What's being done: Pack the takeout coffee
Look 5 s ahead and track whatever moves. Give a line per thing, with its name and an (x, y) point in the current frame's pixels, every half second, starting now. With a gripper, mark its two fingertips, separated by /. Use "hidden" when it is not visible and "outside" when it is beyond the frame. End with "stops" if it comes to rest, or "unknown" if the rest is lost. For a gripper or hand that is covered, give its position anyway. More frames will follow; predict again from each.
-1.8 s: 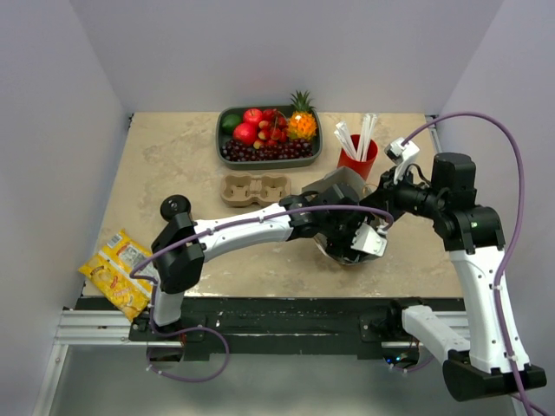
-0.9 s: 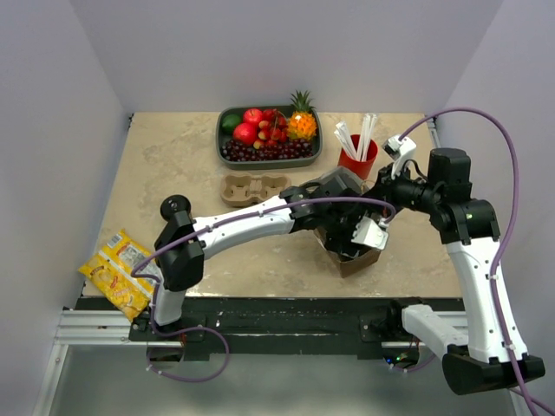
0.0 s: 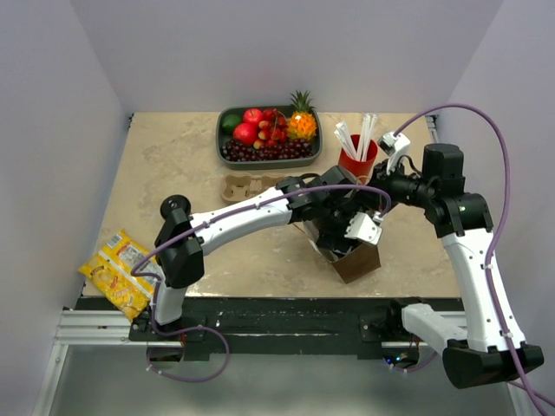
robot's left gripper: (355, 220)/(343, 249) (352, 215)/(344, 246) (350, 212)/(346, 243) (350, 209)/(349, 241) (346, 181)/(356, 211) (354, 140)/(368, 175) (200, 113)/(221, 144) (166, 182)/(174, 210) (176, 187)/(179, 213) (177, 194)/(179, 220) (176, 196)/(178, 218)
robot's right gripper: (355, 195)/(355, 195) (361, 190)/(362, 190) (370, 185)/(370, 185) (373, 182)/(373, 182) (378, 189)/(378, 189) (376, 190)/(377, 190) (372, 188)/(372, 188) stops

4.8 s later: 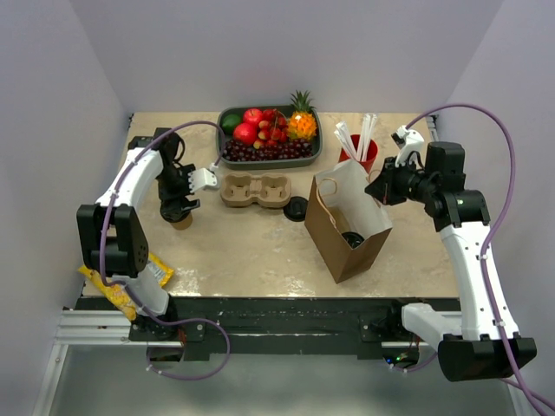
brown paper bag: (348, 222) (348, 222) (347, 221) (346, 218) (346, 220) (354, 221) (350, 219) (351, 215) (348, 214) (351, 213) (355, 211)
coffee cup with black lid: (349, 244) (350, 244) (350, 242) (349, 240) (347, 241) (350, 240) (349, 243) (350, 239) (345, 240) (346, 236) (348, 232)
coffee cup with black lid: (177, 212) (192, 190) (233, 153) (329, 131) (353, 173) (352, 196) hidden hidden hidden hidden hidden
robot's left gripper: (176, 195)/(178, 218) (177, 196)/(179, 216) (220, 128)/(226, 157) (308, 113)/(312, 148) (330, 151)/(331, 184) (334, 170)/(331, 202) (340, 185)/(335, 215) (335, 188)/(334, 216) (334, 182)/(336, 209) (335, 183)/(336, 209) (338, 184)/(340, 210)

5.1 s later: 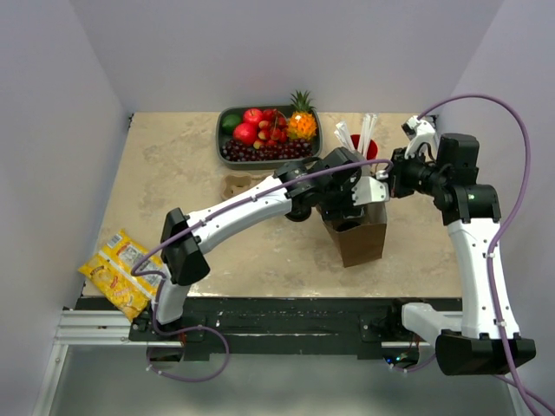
coffee cup with black lid: hidden (350, 214) (353, 212) (353, 211) (351, 211) (350, 209) (350, 207) (351, 204) (357, 203) stops
robot's left gripper: (338, 187)/(341, 212) (340, 195)/(344, 220) (334, 194)/(340, 218) (335, 187)/(343, 217) (332, 182)/(341, 212) (332, 181)/(341, 212) (337, 175)/(349, 206) (338, 141)/(352, 176) (257, 94)/(281, 121) (266, 115)/(286, 142) (270, 128)/(286, 156)
robot's right gripper: (370, 181)/(371, 181) (373, 180)/(373, 180) (379, 179)/(380, 179) (380, 176)/(381, 176) (377, 175)/(377, 175) (374, 178)/(374, 178) (368, 184)/(368, 184) (371, 180)/(374, 180) (369, 161)/(391, 156) (381, 111)/(392, 110) (366, 123)/(377, 123)

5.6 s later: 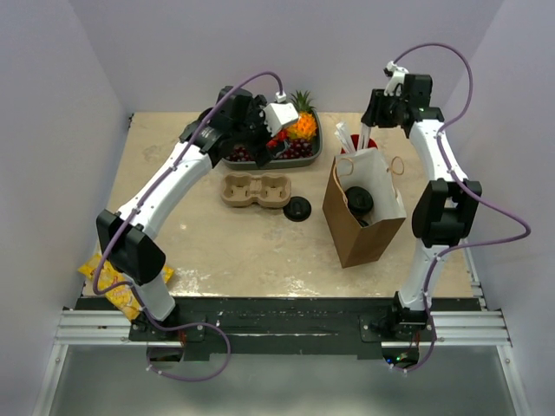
white wrapped straw: (366, 140) (367, 141) (365, 140) (366, 139) (366, 139) (365, 139) (370, 129) (386, 100) (380, 163) (376, 205) (376, 205)
robot's right gripper: (363, 120)/(374, 119) (363, 122)/(374, 122) (365, 119)/(372, 120) (372, 111)/(378, 111) (372, 116)/(379, 117) (371, 120)/(373, 120) (378, 103)/(379, 103) (409, 68)/(409, 68) (385, 133)/(401, 125) (374, 101)/(381, 100) (364, 120)/(368, 120)

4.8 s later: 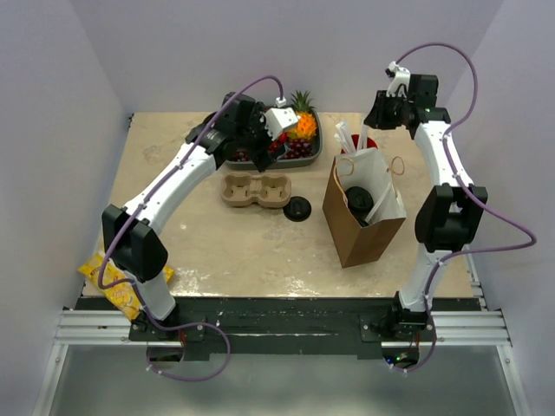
white wrapped straw: (363, 140) (363, 140) (363, 140) (362, 140) (361, 140) (360, 140) (360, 140) (360, 141) (366, 139) (383, 97) (389, 119)
robot's right gripper: (365, 121)/(370, 121) (366, 111)/(370, 111) (364, 112)/(367, 112) (361, 113)/(368, 113) (359, 117)/(366, 116) (357, 117)/(365, 117) (359, 118)/(364, 117) (357, 122)/(359, 122) (365, 119)/(366, 119) (394, 73)/(394, 73) (405, 79)/(405, 78)

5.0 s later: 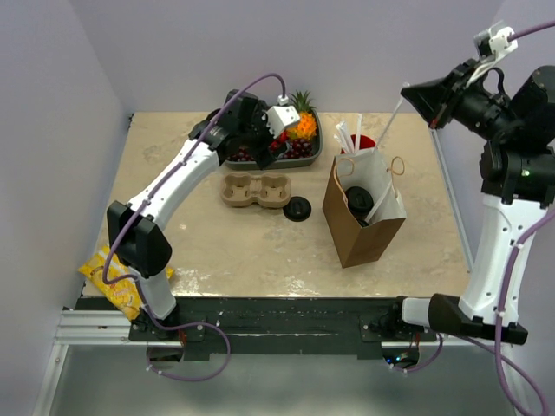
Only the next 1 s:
white wrapped straw: (389, 121) (381, 171) (376, 202)
robot's left gripper: (262, 131)/(277, 158) (255, 123)/(273, 152) (181, 93)/(216, 115)
robot's right gripper: (405, 88)/(405, 88) (392, 125)/(423, 118) (444, 118)/(488, 125)

